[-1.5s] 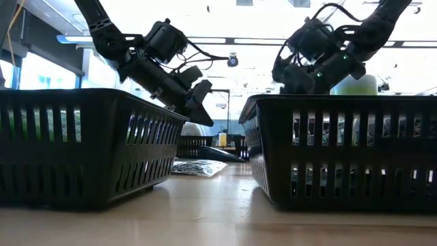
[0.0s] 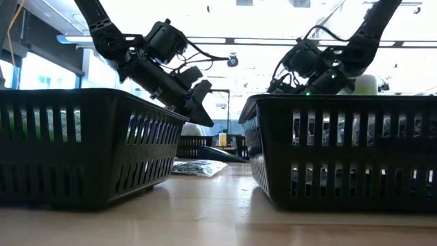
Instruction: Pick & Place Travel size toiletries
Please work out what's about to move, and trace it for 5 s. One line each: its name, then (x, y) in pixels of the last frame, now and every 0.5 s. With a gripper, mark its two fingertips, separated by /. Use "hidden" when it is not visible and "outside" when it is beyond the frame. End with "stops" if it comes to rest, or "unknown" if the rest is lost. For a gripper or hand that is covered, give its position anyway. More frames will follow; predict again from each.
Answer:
robot's left gripper: (211, 124)/(211, 124) (211, 124)/(211, 124) (210, 126)/(210, 126) (206, 132)/(206, 132) (202, 139)/(202, 139) (201, 141)/(201, 141) (202, 142)/(202, 142) (202, 143)/(202, 143) (208, 139)/(208, 139) (201, 147)/(201, 147) (208, 139)/(208, 139)
robot's right gripper: (261, 140)/(261, 140) (256, 140)/(256, 140) (252, 132)/(252, 132) (251, 128)/(251, 128) (250, 127)/(250, 127) (249, 126)/(249, 126) (249, 126)/(249, 126) (249, 125)/(249, 125) (249, 124)/(249, 124) (244, 118)/(244, 118) (243, 114)/(243, 114)

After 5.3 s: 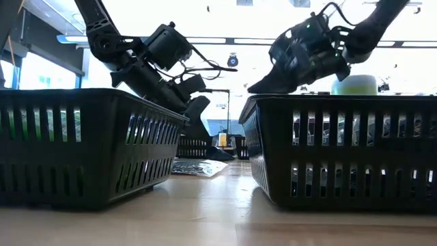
robot's left gripper: (208, 139)/(208, 139) (206, 139)/(211, 139) (217, 120)/(227, 115) (211, 129)/(221, 124) (210, 129)/(220, 125) (209, 130)/(219, 126) (212, 119)/(224, 114) (199, 129)/(214, 127) (202, 134)/(219, 132) (203, 145)/(219, 144) (203, 150)/(219, 149)
robot's right gripper: (248, 92)/(248, 92) (262, 48)/(262, 48) (269, 60)/(269, 60) stops

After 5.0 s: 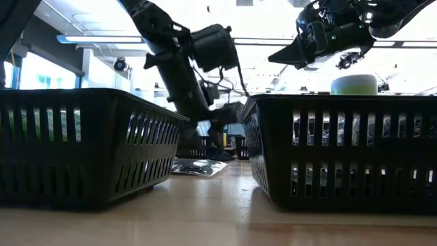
dark toiletry tube: (218, 154) (221, 154) (222, 154) (222, 154) (222, 154) (222, 154) (222, 154) (225, 143) (228, 128) (230, 120) (236, 110)
robot's left gripper: (203, 150)/(219, 149) (204, 157)/(221, 157) (204, 155)/(219, 157) (203, 153)/(218, 156) (204, 154)/(219, 156) (204, 154)/(218, 156) (206, 155)/(216, 157) (206, 145)/(215, 145) (210, 126)/(220, 126) (207, 118)/(216, 116) (220, 104)/(230, 102)

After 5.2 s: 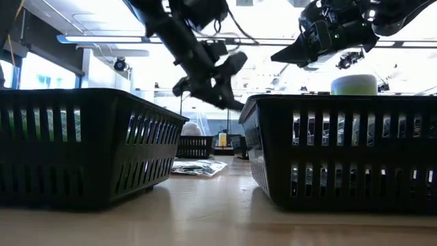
dark toiletry tube: (240, 107) (248, 111) (248, 120) (248, 126) (247, 124) (245, 123) (245, 123) (245, 123) hidden hidden hidden
robot's left gripper: (223, 106)/(232, 104) (239, 111)/(248, 109) (243, 121)/(252, 119) (244, 125)/(253, 123) (246, 124)/(254, 122) (247, 121)/(255, 119) (247, 122)/(255, 120) (247, 122)/(255, 120) (246, 121)/(254, 119) (245, 122)/(253, 119) (242, 122)/(254, 119)
robot's right gripper: (271, 59)/(271, 59) (279, 48)/(279, 48) (279, 47)/(279, 47) (279, 47)/(279, 47) (279, 47)/(279, 47) (279, 48)/(279, 48) (279, 49)/(279, 49) (279, 55)/(279, 55) stops

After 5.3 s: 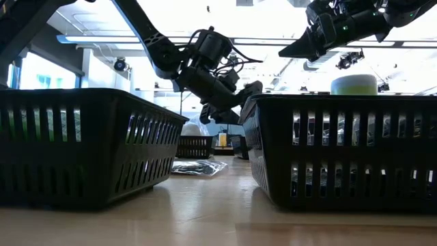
robot's left gripper: (243, 122)/(255, 118) (243, 123)/(256, 119) (237, 125)/(249, 124) (241, 91)/(252, 89) (202, 73)/(208, 68) (196, 91)/(202, 87) (196, 93)/(202, 88) (184, 93)/(186, 88) (173, 78)/(174, 72) (160, 83)/(161, 72) (139, 80)/(152, 64)
robot's right gripper: (279, 55)/(279, 55) (279, 56)/(279, 56) (279, 57)/(279, 57) (279, 56)/(279, 56) (279, 57)/(279, 57) (277, 51)/(277, 51) (277, 47)/(277, 47) (276, 43)/(276, 43) (276, 42)/(276, 42) (278, 52)/(278, 52) (276, 62)/(276, 62)

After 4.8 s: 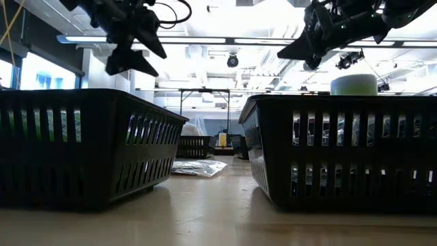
robot's left gripper: (157, 74)/(165, 58) (130, 89)/(149, 75) (143, 92)/(165, 80) (115, 121)/(144, 119) (107, 135)/(137, 135) (95, 149)/(125, 151) (102, 162)/(133, 161) (110, 162)/(140, 160) (129, 158)/(157, 154) (141, 157)/(159, 155) (147, 156)/(162, 155)
robot's right gripper: (278, 55)/(278, 55) (274, 49)/(274, 49) (278, 47)/(278, 47) (280, 55)/(280, 55) (281, 60)/(281, 60) (277, 65)/(277, 65) (277, 65)/(277, 65) (277, 65)/(277, 65) (277, 65)/(277, 65) (277, 65)/(277, 65) (276, 68)/(276, 68)

